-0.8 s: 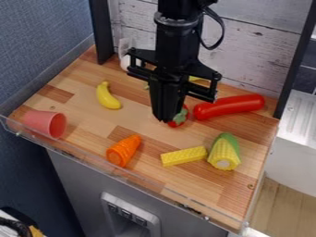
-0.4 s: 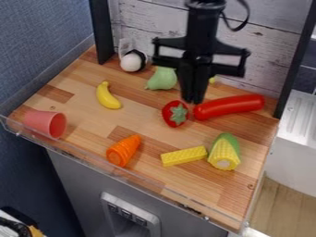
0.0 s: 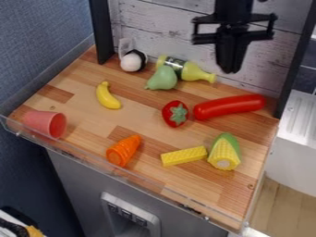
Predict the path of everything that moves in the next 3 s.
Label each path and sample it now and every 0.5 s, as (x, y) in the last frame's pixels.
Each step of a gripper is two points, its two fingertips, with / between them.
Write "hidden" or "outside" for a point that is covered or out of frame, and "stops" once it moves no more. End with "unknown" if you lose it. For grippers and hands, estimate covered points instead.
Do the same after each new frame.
black robot gripper: (227, 73)/(234, 73) (237, 66)/(254, 64) (241, 73)/(267, 70) (239, 102)/(268, 96) (236, 131)/(269, 123) (244, 133)/(267, 130) (248, 135)/(266, 134)

